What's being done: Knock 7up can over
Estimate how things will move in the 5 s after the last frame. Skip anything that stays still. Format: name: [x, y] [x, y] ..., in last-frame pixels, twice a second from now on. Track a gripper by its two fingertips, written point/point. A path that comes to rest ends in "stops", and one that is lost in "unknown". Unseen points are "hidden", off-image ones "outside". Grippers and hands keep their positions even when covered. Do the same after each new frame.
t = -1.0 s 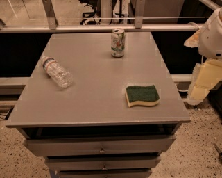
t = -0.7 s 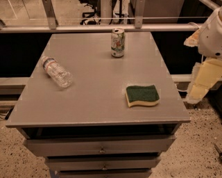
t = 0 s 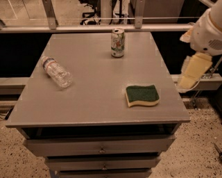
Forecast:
7up can: [118, 43] [118, 43] [118, 43] [118, 43] [118, 43] [117, 43] [115, 43] [110, 45] [105, 47] [99, 63] [98, 65]
robot gripper: [181, 90]/[180, 39] [153, 75]/[160, 33] [133, 66]/[143, 29] [125, 61]/[138, 29] [119, 57]/[132, 29] [113, 57]/[124, 30] [109, 59]/[120, 31] [106, 58]/[113, 30] [103, 56]/[106, 29] [103, 55]/[101, 28] [107, 58]/[103, 30]

